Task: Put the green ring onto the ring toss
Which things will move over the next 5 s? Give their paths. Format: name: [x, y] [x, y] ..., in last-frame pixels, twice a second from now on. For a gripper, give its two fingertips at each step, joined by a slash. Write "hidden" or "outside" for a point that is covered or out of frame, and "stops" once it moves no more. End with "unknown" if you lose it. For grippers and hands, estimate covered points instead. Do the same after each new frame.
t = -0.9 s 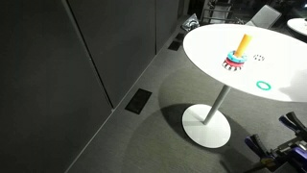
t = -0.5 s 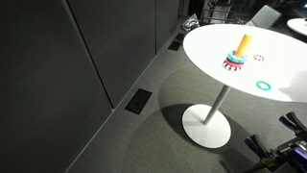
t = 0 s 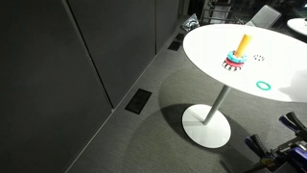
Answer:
gripper: outside outside outside outside/[303, 50] [305, 59]/[289, 62] [305, 60]/[289, 63] [296, 68]/[280, 71] [282, 77]/[267, 81] [275, 81]/[260, 85] [270, 81]/[256, 85] [266, 82]/[255, 86]

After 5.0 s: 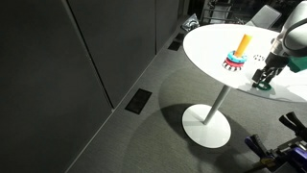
green ring: [263, 86] [266, 77] [268, 69] [269, 59] [266, 44] [261, 32] [256, 29] [250, 33] [245, 39] [242, 46] [238, 54]
gripper: [266, 82]/[255, 86] [264, 81]/[255, 84] [268, 70]/[258, 73] [271, 56]/[261, 58] [268, 41]/[257, 43] [264, 29]/[253, 30] [260, 26]/[248, 27] [253, 32]/[241, 33] [250, 35]/[239, 36] [254, 32]/[237, 32] [261, 29]/[244, 29]

